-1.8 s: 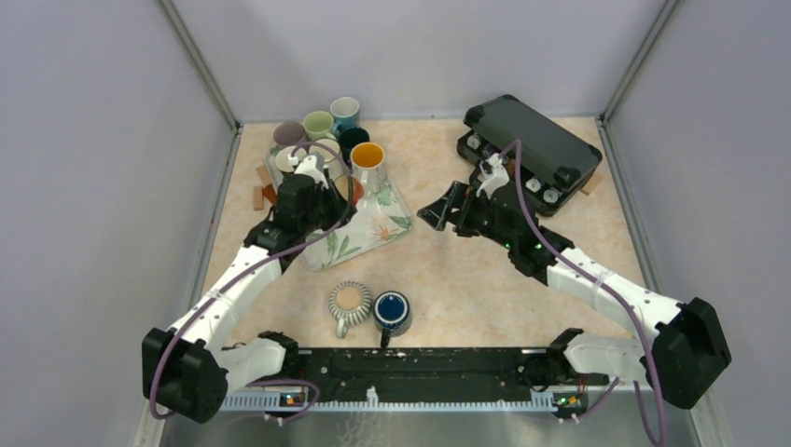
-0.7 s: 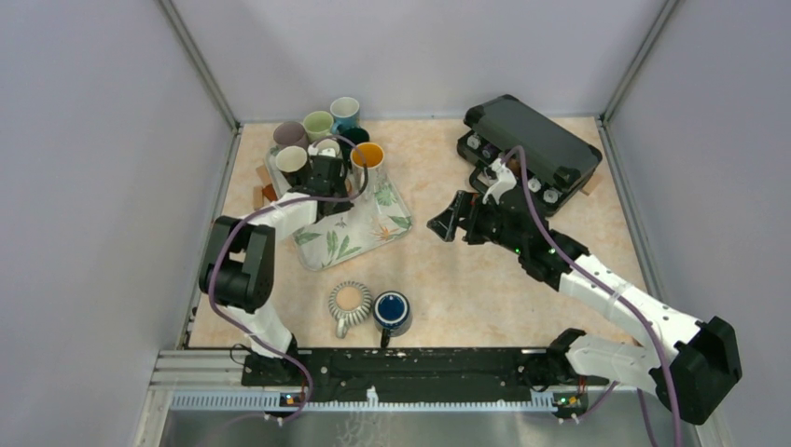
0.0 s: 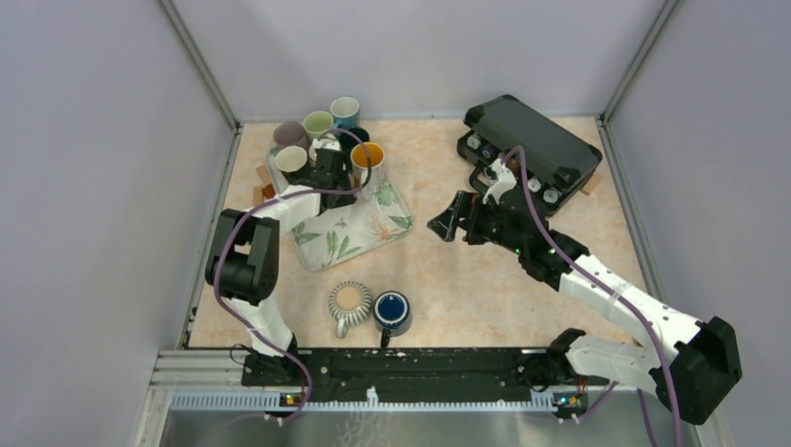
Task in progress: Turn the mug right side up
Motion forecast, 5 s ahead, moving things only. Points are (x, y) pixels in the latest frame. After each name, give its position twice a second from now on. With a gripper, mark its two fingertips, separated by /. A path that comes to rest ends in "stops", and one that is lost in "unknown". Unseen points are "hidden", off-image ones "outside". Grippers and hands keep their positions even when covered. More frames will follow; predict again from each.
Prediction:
dark blue mug: (392, 312) (392, 312) (392, 312) (392, 312) (392, 313) (392, 314) (391, 315) (389, 315) (394, 311) (404, 303) (410, 296)
robot's left gripper: (345, 200)/(352, 198) (341, 198)/(354, 195) (338, 188)/(364, 182) (332, 189)/(363, 185) (326, 191)/(356, 186) (331, 193)/(360, 189) stops
robot's right gripper: (429, 223)/(457, 223) (428, 226)/(456, 226) (422, 238)/(452, 236) (398, 278)/(431, 267) (381, 300)/(416, 282) (386, 322)/(420, 302) (381, 321)/(415, 301) (378, 320)/(411, 297) (377, 322)/(409, 298) (390, 321)/(423, 301) (416, 301)/(450, 285)

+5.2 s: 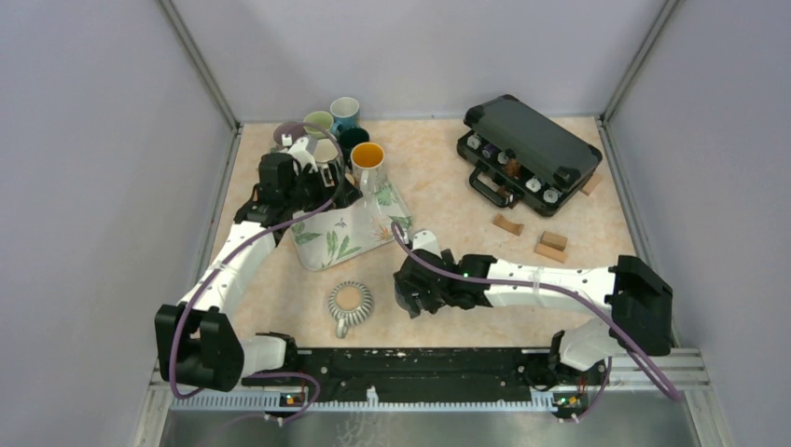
dark blue mug: (412, 293) (411, 291) (409, 291) (406, 289) (403, 285) (411, 266) (421, 235) (416, 201) (409, 192) (402, 183) (397, 175)
robot's left gripper: (334, 197)/(360, 193) (335, 197)/(362, 192) (336, 197)/(362, 192) (336, 197)/(362, 192) (337, 199)/(363, 194) (343, 202)/(367, 195) (356, 204)/(374, 194) (370, 212)/(381, 199) (385, 216)/(392, 205) (395, 216)/(398, 208) (397, 208)/(398, 203)
robot's right gripper: (411, 303)/(441, 288) (416, 302)/(427, 295) (414, 305)/(424, 298) (415, 305)/(423, 300) (415, 299)/(417, 297) (420, 284)/(423, 282) (425, 254)/(428, 254) (415, 221)/(417, 222) (403, 209)/(405, 210) (397, 204)/(398, 205) (395, 198)/(395, 199)

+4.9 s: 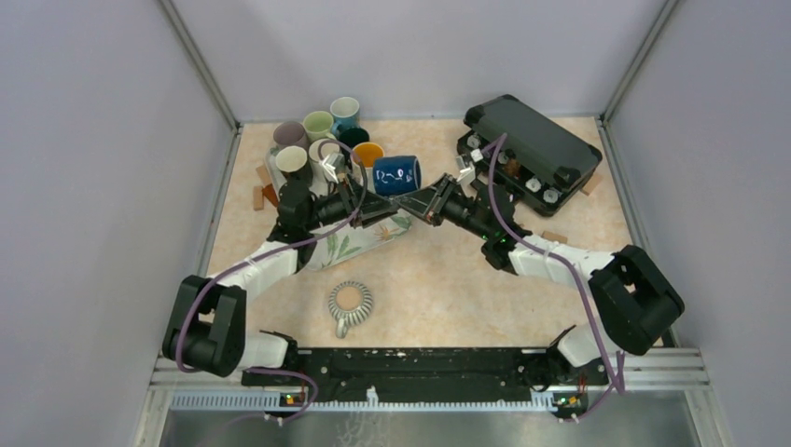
dark blue mug: (397, 175) (397, 174) (398, 174) (399, 175) (400, 178) (386, 186) (361, 194) (326, 199) (323, 209) (320, 207) (318, 204)
robot's left gripper: (397, 209)/(398, 204) (398, 207)/(398, 203) (398, 208)/(399, 204) (397, 206)/(398, 204) (394, 206)/(395, 204) (382, 208)/(385, 207) (358, 214)/(362, 213) (325, 220)/(330, 218) (321, 224)/(326, 222) (318, 217)/(323, 215) (317, 217)/(322, 215)
robot's right gripper: (395, 199)/(395, 200) (395, 197)/(396, 198) (396, 199)/(397, 200) (397, 200)/(398, 202) (396, 201)/(400, 206) (392, 206)/(401, 213) (392, 215)/(409, 224) (399, 216)/(420, 221) (406, 221)/(429, 223) stops

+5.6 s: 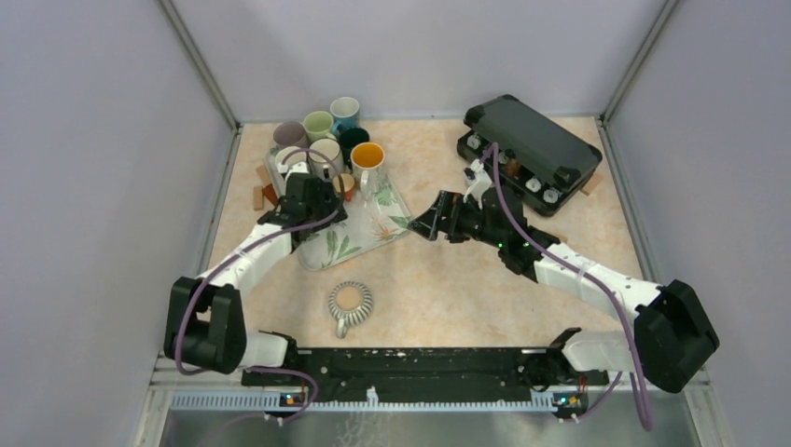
ribbed striped mug: (350, 304) (350, 304) (352, 303) (370, 301) (389, 298) (406, 291) (423, 285) (424, 278) (423, 266) (421, 261) (418, 261)
robot's left gripper: (314, 223)/(342, 211) (320, 252)/(350, 238) (319, 294)/(349, 276) (336, 313)/(367, 295) (368, 303)/(398, 288) (403, 275)/(430, 259) (382, 261)/(411, 254) (368, 288)/(396, 283) (375, 304)/(404, 302) (388, 289)/(418, 289) (356, 246)/(386, 242)
robot's right gripper: (409, 224)/(433, 225) (410, 227)/(435, 227) (415, 233)/(440, 233) (415, 232)/(441, 232) (422, 232)/(448, 233) (437, 239)/(468, 241) (426, 281)/(459, 276) (425, 307)/(460, 299) (438, 280)/(472, 279) (432, 270)/(466, 268) (412, 279)/(443, 275)

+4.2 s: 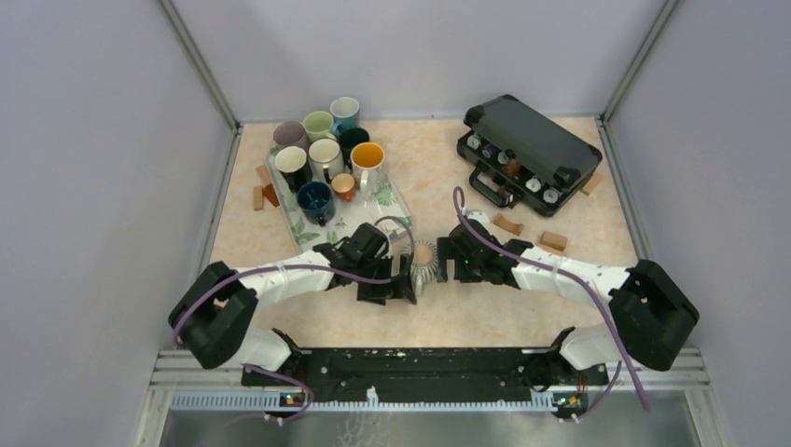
ribbed striped mug: (423, 262) (420, 261) (418, 260) (420, 256) (420, 254) (420, 254) (419, 253) (419, 251) (415, 232) (404, 200) (393, 183)
robot's left gripper: (386, 302)/(415, 301) (377, 280)/(407, 278) (355, 245)/(384, 241) (356, 239)/(384, 234) (360, 242)/(388, 237) (363, 242)/(389, 238) (367, 249)/(392, 243) (372, 256)/(394, 246) (378, 249)/(397, 238) (389, 242)/(399, 228) (398, 226)/(400, 216)
robot's right gripper: (438, 274)/(473, 273) (425, 277)/(459, 273) (411, 276)/(440, 273) (425, 269)/(442, 267) (425, 270)/(435, 267) (426, 273)/(434, 271) (426, 273)/(431, 271) (420, 272)/(425, 271) (420, 254)/(424, 254) (406, 215)/(408, 216) (396, 206)/(398, 207)

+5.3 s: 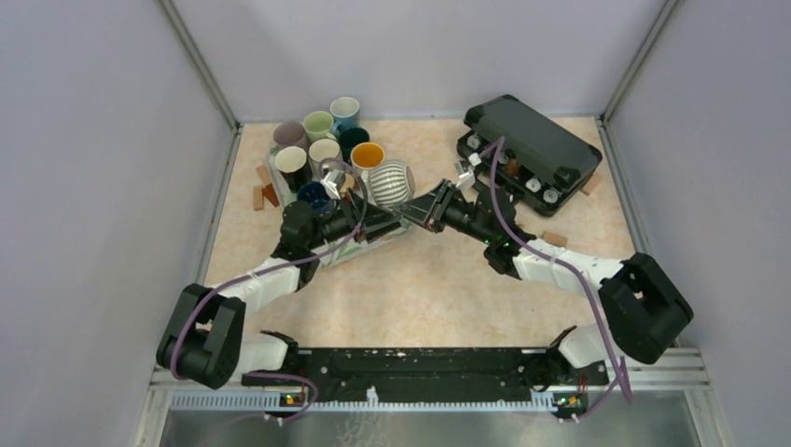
ribbed striped mug: (391, 183) (391, 182) (392, 182) (397, 180) (397, 186) (388, 192) (371, 203) (357, 215) stops
robot's left gripper: (400, 222)/(400, 214) (401, 217)/(400, 213) (401, 216)/(401, 213) (401, 215)/(402, 212) (398, 218)/(399, 215) (392, 221)/(394, 219) (373, 230)/(378, 228) (360, 244)/(366, 243) (355, 246)/(361, 245) stops
robot's right gripper: (395, 206)/(396, 208) (394, 205)/(396, 207) (395, 205)/(397, 207) (396, 206)/(397, 208) (395, 210)/(402, 216) (397, 213)/(413, 222) (415, 214)/(440, 219) (422, 218)/(449, 221) stops

